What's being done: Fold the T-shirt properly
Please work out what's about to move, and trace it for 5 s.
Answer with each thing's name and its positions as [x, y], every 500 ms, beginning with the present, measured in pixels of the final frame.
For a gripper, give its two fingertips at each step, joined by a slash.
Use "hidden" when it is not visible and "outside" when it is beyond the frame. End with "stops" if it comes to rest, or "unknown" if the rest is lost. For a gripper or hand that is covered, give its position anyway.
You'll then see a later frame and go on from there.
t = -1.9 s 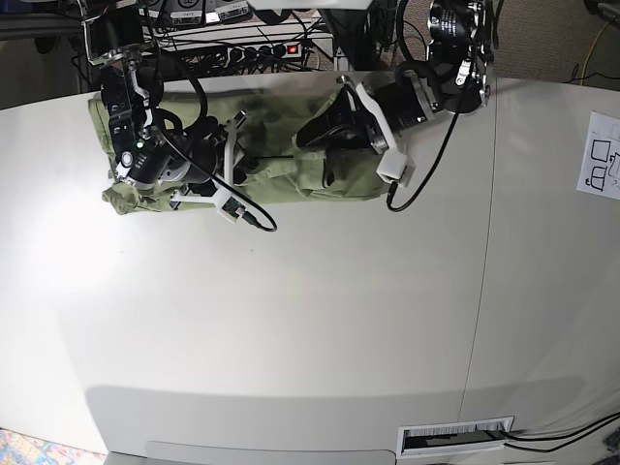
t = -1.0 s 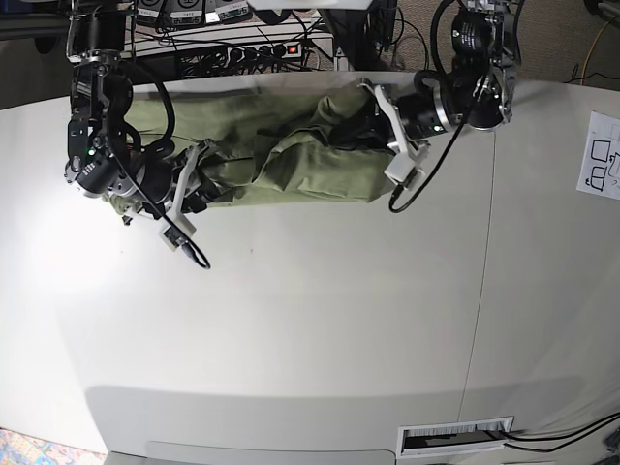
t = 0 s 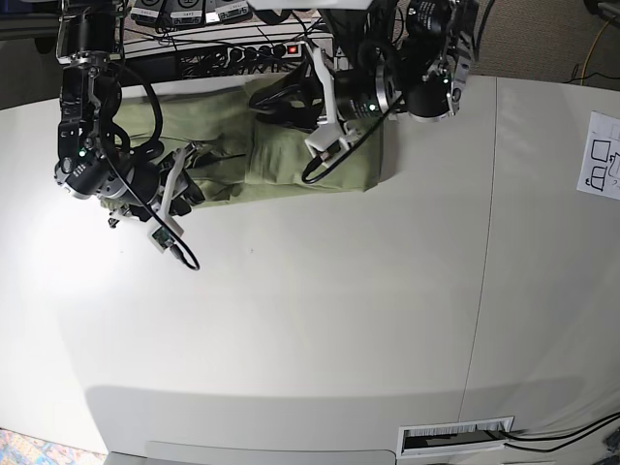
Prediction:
robot's left gripper: [261, 119]/[254, 108] [313, 141]/[312, 140] [332, 148]/[331, 148] [339, 155]/[339, 154] stops
robot's right gripper: [195, 189]/[184, 198] [190, 188]/[179, 197] [136, 180]/[124, 186] [109, 164]/[91, 175] [106, 155]/[88, 165] [117, 148]/[99, 156] [121, 151]/[104, 157] [132, 149]/[116, 153] [143, 148]/[130, 152] [141, 146]/[140, 147] [138, 174]/[136, 176]

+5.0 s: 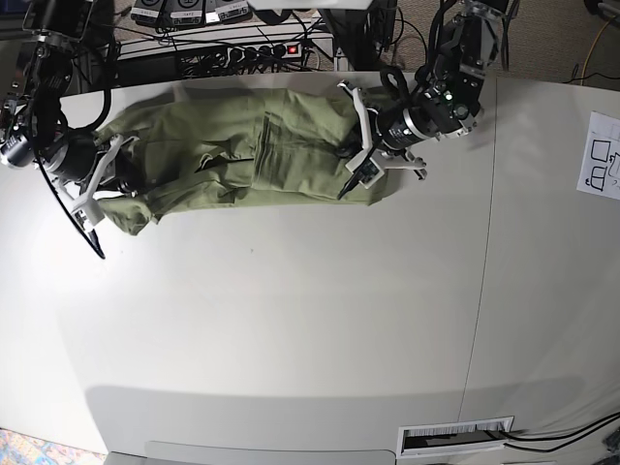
olive green T-shirt: [245, 152] [256, 158] [282, 153] [304, 157] [318, 159] [320, 159] [325, 158] [332, 155] [339, 154] [345, 153] [349, 152]
robot's left gripper: [339, 156]/[338, 155] [328, 154]/[328, 153] [318, 150]/[317, 150] [318, 153]/[317, 152] [320, 160]/[319, 159] [383, 151]/[382, 150] [374, 148]/[373, 147] [371, 143]/[370, 143] [369, 160]/[368, 159] [434, 148]/[433, 147] [426, 123]/[425, 122]
robot's right gripper: [138, 174]/[136, 176] [181, 183]/[179, 184] [232, 182]/[230, 184] [327, 165]/[325, 167] [333, 166]/[331, 168] [332, 167]/[331, 169] [337, 165]/[336, 167] [380, 145]/[378, 147] [382, 150]/[381, 152] stops

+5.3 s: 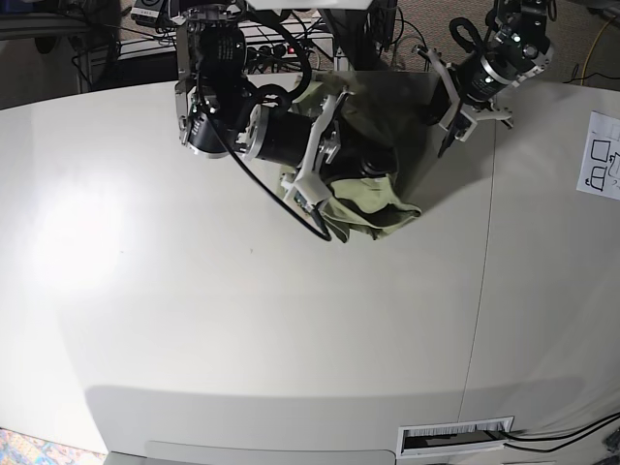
olive green T-shirt: [352, 151] [358, 151] [365, 149] [372, 147] [380, 145] [390, 143] stops
robot's left gripper: [425, 124]/[424, 123] [425, 125]/[424, 125] [425, 125]/[424, 125] [425, 125]/[424, 125] [447, 132]/[446, 132] [449, 161]/[448, 161] [484, 167]/[475, 161] [452, 140]/[443, 135] [416, 109]/[396, 98] [394, 100]/[372, 84] [404, 111]/[381, 96]
robot's right gripper: [389, 152]/[388, 154] [405, 137]/[404, 139] [415, 129]/[414, 132] [431, 119]/[428, 126] [414, 145]/[407, 157] [350, 150]/[346, 157] [351, 131]/[348, 138] [357, 151]/[357, 151] [324, 174]/[324, 174] [325, 175]/[325, 175] [330, 173]/[329, 174]

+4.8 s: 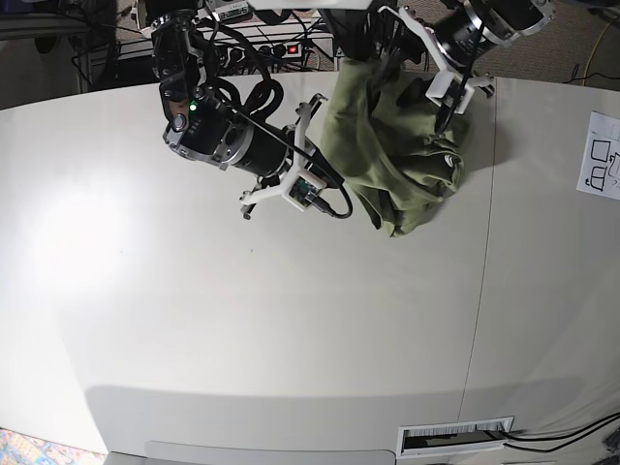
olive green T-shirt: [393, 142] [394, 142] [394, 142] [399, 143] [424, 146] [439, 147] [438, 149] [441, 149] stops
robot's left gripper: [398, 105]/[375, 90] [403, 109]/[380, 94] [387, 109]/[364, 94] [435, 124]/[433, 123] [494, 134]/[492, 134] [524, 145]/[522, 144] [527, 150]/[521, 150] [548, 173]/[536, 172] [526, 147]/[506, 141] [511, 152]/[492, 142] [500, 153]/[484, 138]

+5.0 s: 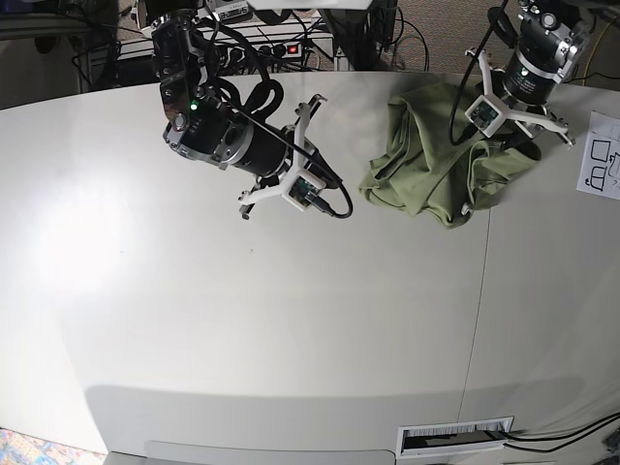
olive green T-shirt: [445, 151] [445, 151] [445, 151] [448, 153] [452, 155] [456, 156] [457, 159] [458, 161] [458, 162] [458, 162] [459, 171]
robot's left gripper: [500, 153]/[484, 138] [500, 160]/[492, 153] [521, 193]/[519, 192] [541, 217]/[540, 216] [569, 214]/[547, 206] [511, 165]/[487, 156] [468, 113]/[463, 110] [450, 99]/[446, 97] [449, 101]/[444, 99] [449, 101]/[445, 99] [469, 111]/[465, 109]
robot's right gripper: [328, 174]/[328, 175] [328, 174]/[328, 174] [329, 174]/[328, 174] [329, 174]/[329, 175] [322, 187]/[322, 188] [320, 209]/[319, 210] [349, 199]/[349, 199] [420, 169]/[420, 170] [460, 129]/[459, 130] [436, 123]/[435, 124] [357, 167]/[356, 168]

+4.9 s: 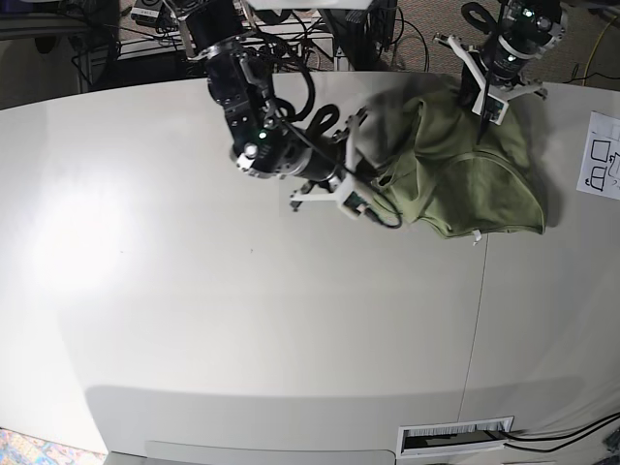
olive green T-shirt: [458, 168] [462, 186] [462, 186] [462, 186] [462, 186] [462, 186] [450, 188] [457, 239] stops
robot's left gripper: [467, 107]/[463, 105] [445, 143]/[441, 140] [427, 151]/[422, 149] [371, 119]/[367, 116] [368, 146]/[364, 142] [423, 162]/[418, 160] [389, 161]/[385, 159] [391, 221]/[387, 218] [385, 231]/[381, 228] [431, 155]/[426, 153] [475, 64]/[470, 62]
robot's right gripper: [367, 164]/[367, 165] [364, 178]/[364, 178] [363, 191]/[362, 191] [305, 219]/[304, 219] [286, 220]/[285, 220] [286, 220]/[285, 220] [286, 221]/[285, 221] [273, 227]/[273, 227] [212, 232]/[212, 232] [201, 176]/[200, 177] [179, 94]/[178, 94]

